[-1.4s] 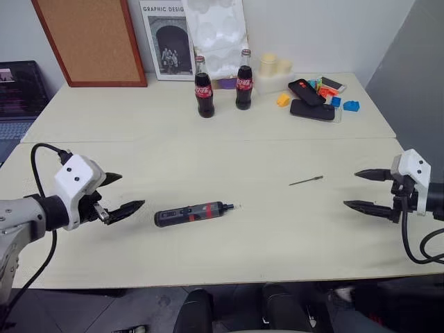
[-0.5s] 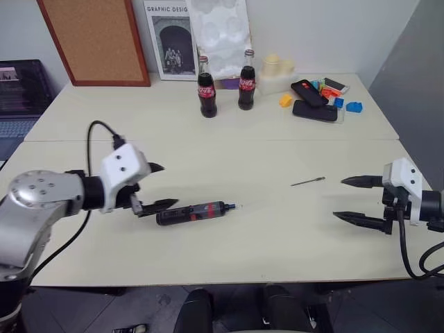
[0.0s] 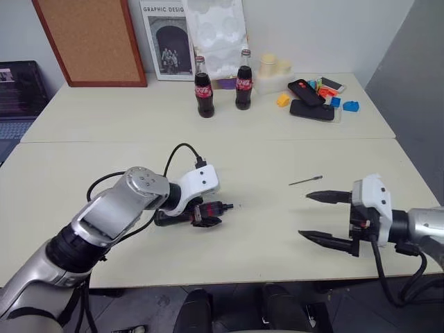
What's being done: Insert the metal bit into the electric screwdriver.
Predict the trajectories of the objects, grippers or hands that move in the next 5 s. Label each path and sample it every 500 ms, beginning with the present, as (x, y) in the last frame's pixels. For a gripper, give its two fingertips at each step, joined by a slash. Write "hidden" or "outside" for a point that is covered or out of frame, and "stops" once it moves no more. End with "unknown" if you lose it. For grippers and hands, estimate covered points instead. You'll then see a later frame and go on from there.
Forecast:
black and red electric screwdriver: (194, 214) (195, 213) (197, 213) (210, 201) (257, 158) (251, 163) (228, 172) (221, 168) (246, 145) (241, 155) (233, 158)
left gripper: (210, 194)/(222, 221) (214, 198)/(223, 219) (219, 202)/(224, 217) (233, 191)/(236, 202) (272, 139)/(282, 151) (260, 141)/(272, 150) (234, 148)/(247, 157) (227, 143)/(240, 151) (249, 121)/(263, 129) (242, 133)/(257, 140) (229, 138)/(246, 144)
right gripper: (305, 196)/(298, 231) (299, 200)/(291, 236) (292, 204)/(284, 242) (291, 198)/(282, 237) (302, 161)/(289, 197) (303, 139)/(287, 171) (302, 144)/(288, 179) (299, 150)/(288, 186) (304, 141)/(288, 176) (303, 142)/(288, 178) (301, 143)/(287, 179)

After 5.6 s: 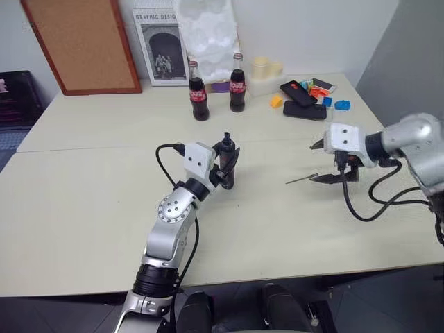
black and red electric screwdriver: (227, 161) (226, 162) (223, 163) (224, 162) (228, 160) (235, 162) (241, 169) (247, 181) stops
thin metal bit: (306, 180) (306, 180) (299, 179) (296, 171) (280, 131) (283, 92) (275, 96) (268, 120) (264, 129) (260, 134) (258, 136)
left gripper: (223, 142)/(240, 148) (223, 143)/(239, 149) (220, 144)/(237, 151) (220, 143)/(237, 150) (224, 142)/(241, 148) (232, 141)/(248, 148) (240, 148)/(256, 157) (249, 161)/(264, 174) (250, 163)/(264, 177) stops
right gripper: (309, 148)/(309, 179) (306, 164)/(309, 190) (305, 172)/(307, 181) (302, 169)/(302, 173) (280, 135)/(280, 139) (278, 103)/(277, 107) (271, 109)/(269, 112) (264, 129)/(263, 133) (261, 136)/(260, 141) (258, 140)/(257, 144) (256, 141)/(255, 146)

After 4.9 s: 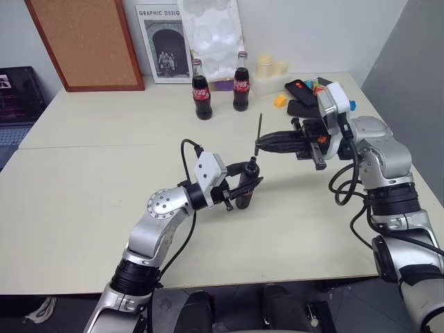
thin metal bit: (258, 135) (256, 139) (253, 140) (252, 139) (251, 140) (250, 141) stops
right gripper: (256, 141)/(255, 145) (255, 144)/(254, 148) (253, 145)/(252, 149) (251, 143)/(251, 147) (250, 144)/(250, 148) (249, 146)/(249, 150) (248, 148)/(248, 152) (247, 148)/(247, 152) (246, 148)/(246, 152) (245, 148)/(246, 152) (248, 143)/(251, 156)

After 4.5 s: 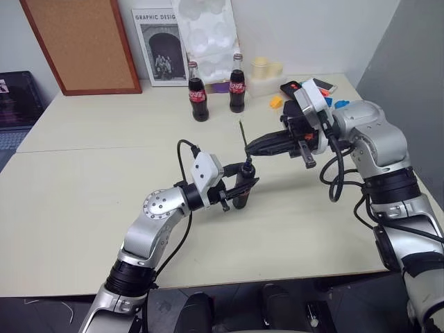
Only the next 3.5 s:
black and red electric screwdriver: (244, 183) (244, 183) (244, 183) (238, 179) (209, 159) (214, 160) (217, 160) (211, 162)
thin metal bit: (245, 140) (247, 141) (249, 143) (251, 143) (254, 148) (262, 159) (263, 161) (257, 165)
left gripper: (246, 164)/(259, 178) (245, 164)/(259, 179) (245, 165)/(258, 179) (242, 161)/(254, 175) (228, 152)/(231, 164) (230, 155)/(231, 167) (233, 150)/(242, 175) (183, 152)/(198, 177)
right gripper: (245, 148)/(246, 152) (248, 143)/(251, 156) (250, 138)/(256, 160) (264, 128)/(271, 160) (296, 134)/(291, 167) (298, 150)/(293, 184) (296, 152)/(292, 185) (312, 147)/(304, 179)

